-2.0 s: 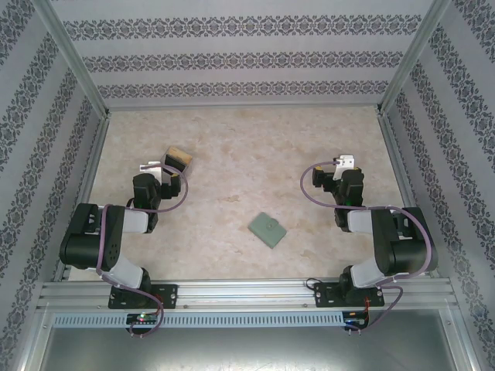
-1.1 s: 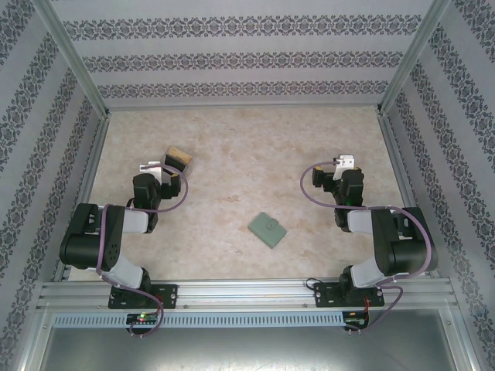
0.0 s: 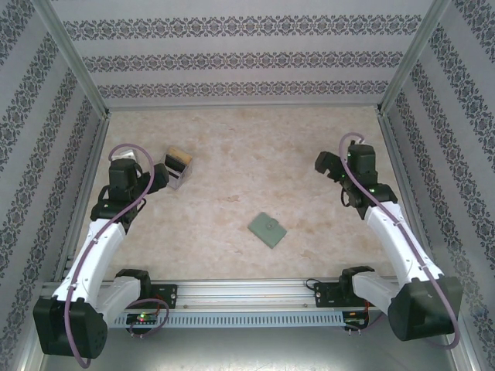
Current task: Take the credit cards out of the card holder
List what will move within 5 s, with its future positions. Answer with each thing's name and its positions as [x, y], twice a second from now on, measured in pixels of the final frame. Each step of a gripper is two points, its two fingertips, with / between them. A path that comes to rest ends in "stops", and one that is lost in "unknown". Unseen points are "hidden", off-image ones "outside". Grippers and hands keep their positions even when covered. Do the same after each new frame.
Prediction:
green card holder: [267, 230] [267, 230] [267, 230] [257, 198] [256, 199] [249, 199] stops
robot's left gripper: [133, 178]/[160, 169] [137, 183]/[164, 174] [139, 183]/[166, 175] [150, 186]/[174, 178] [183, 203]/[201, 191] [216, 204]/[231, 195] [233, 201]/[243, 194] [238, 203]/[246, 198] [243, 200]/[250, 194] [245, 198]/[247, 197] [245, 199]/[246, 198]
robot's right gripper: [324, 158]/[349, 170] [268, 204]/[294, 200] [261, 227]/[284, 218] [252, 195]/[274, 191] [249, 198]/[269, 198] [252, 196]/[265, 197] [258, 194]/[266, 195] [258, 196]/[265, 196] [257, 196]/[265, 196] [260, 189]/[270, 190] [251, 200]/[259, 200]

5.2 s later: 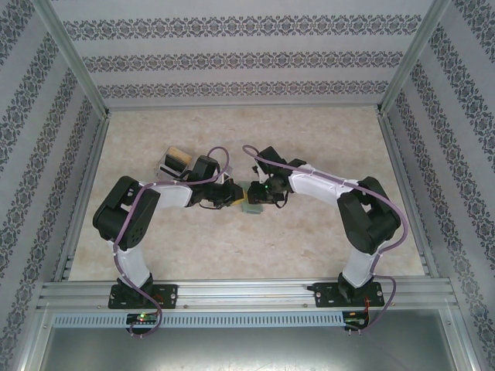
robot's left gripper: [245, 199]/[246, 198] [244, 199]/[245, 198] [245, 199]/[246, 199] [245, 199]/[246, 198] [241, 201]/[246, 199] [220, 196]/[237, 190] [199, 193]/[223, 186] [189, 199]/[214, 192] [196, 201]/[220, 192] [226, 203]/[240, 196] [236, 198]/[247, 194]
robot's right gripper: [252, 201]/[259, 201] [251, 200]/[258, 200] [254, 198]/[259, 197] [259, 195]/[262, 195] [267, 195]/[276, 194] [260, 197]/[267, 197] [261, 193]/[262, 193] [250, 186]/[251, 186] [270, 189]/[271, 189] [284, 196]/[285, 196] [284, 197]/[285, 197]

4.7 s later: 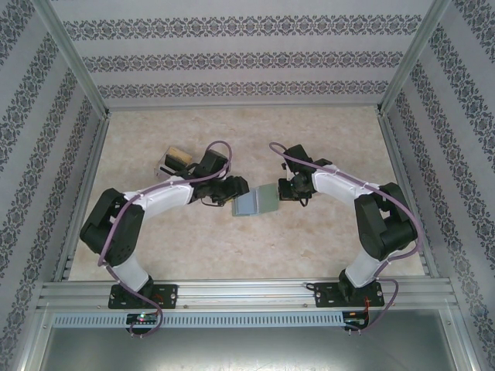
robot's left gripper: [235, 197]/[247, 192] [235, 202]/[245, 198] [236, 202]/[245, 199] [240, 203]/[248, 200] [246, 202]/[255, 200] [254, 200]/[265, 197] [259, 198]/[271, 193] [237, 192]/[249, 187] [233, 197]/[239, 194] [237, 202]/[240, 201] [238, 201]/[240, 200]
robot's right gripper: [284, 197]/[286, 197] [284, 197]/[285, 197] [283, 198]/[284, 198] [282, 198]/[284, 198] [282, 199]/[283, 199] [282, 199]/[283, 199] [283, 194]/[295, 195] [262, 193]/[274, 193] [253, 200]/[258, 201] stops

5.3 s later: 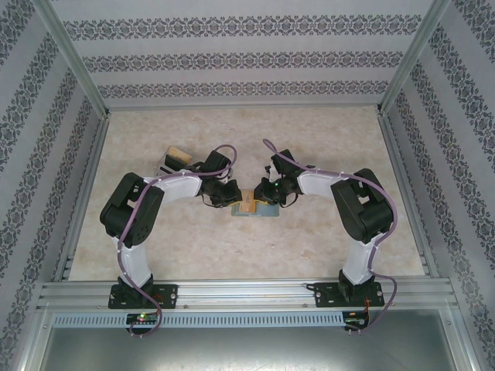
orange credit card: [247, 201] [247, 202] [247, 202] [250, 202] [254, 202] [254, 202] [254, 202] [258, 201] [263, 199] [262, 192] [253, 180]
robot's left gripper: [238, 202]/[240, 201] [238, 202]/[240, 201] [238, 202]/[241, 201] [238, 203]/[241, 201] [237, 203]/[242, 201] [239, 200]/[242, 199] [243, 203]/[245, 203] [243, 203]/[244, 203] [241, 203]/[246, 202] [236, 198]/[251, 192] [233, 188]/[245, 177]
robot's right gripper: [255, 199]/[258, 200] [254, 200]/[257, 201] [254, 201]/[257, 202] [255, 201]/[255, 201] [261, 200]/[262, 200] [259, 201]/[264, 202] [258, 201]/[263, 203] [258, 201]/[260, 202] [266, 198]/[266, 198] [268, 190]/[268, 190] [259, 179]/[259, 179]

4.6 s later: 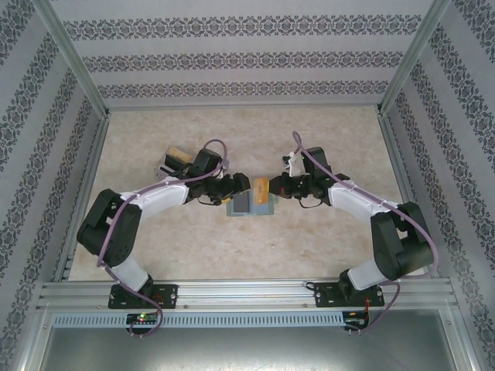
orange credit card: [261, 190] [251, 178] [249, 173] [233, 174] hidden hidden hidden hidden hidden hidden [179, 158]
robot's left gripper: [233, 197]/[249, 188] [236, 187]/[246, 176] [245, 178]/[247, 175] [236, 178]/[236, 178] [185, 166]/[185, 166] [186, 152]/[186, 152] [183, 151]/[183, 151] [183, 155]/[183, 155] [181, 158]/[182, 157] [181, 158]/[188, 152] [160, 170]/[184, 153]
robot's right gripper: [267, 189]/[267, 189] [258, 176]/[258, 176] [257, 171]/[257, 172] [258, 171]/[266, 180] [259, 184]/[279, 188] [260, 190]/[283, 191] [261, 191]/[284, 191] [261, 191]/[284, 192] [261, 192]/[284, 192] [261, 192]/[284, 193] [250, 199]/[270, 198]

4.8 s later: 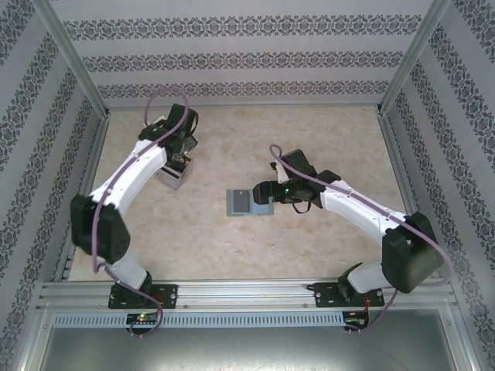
green card holder: [251, 202] [251, 202] [251, 202] [251, 202] [251, 202] [251, 202] [251, 202] [251, 202] [241, 203] [226, 204] [223, 205]
black credit card: [241, 202] [241, 202] [241, 202] [242, 201] [242, 201] [242, 201] [242, 200] [243, 200] [237, 201] [227, 204] [229, 204]
robot's left gripper: [170, 155]/[185, 143] [159, 192]/[184, 177] [181, 202]/[203, 189] [212, 203]/[224, 193] [229, 203]/[235, 199] [232, 204]/[238, 199] [235, 203]/[239, 200] [239, 199]/[243, 196] [240, 196]/[242, 195] [227, 198]/[236, 197] [230, 201]/[245, 197]
robot's right gripper: [257, 197]/[279, 195] [238, 205]/[257, 201] [248, 207]/[263, 203] [250, 207]/[262, 204] [250, 206]/[262, 204] [250, 206]/[262, 204] [250, 206]/[262, 204] [250, 198]/[263, 197] [265, 176]/[288, 177] [270, 180]/[295, 181] [265, 185]/[289, 184]

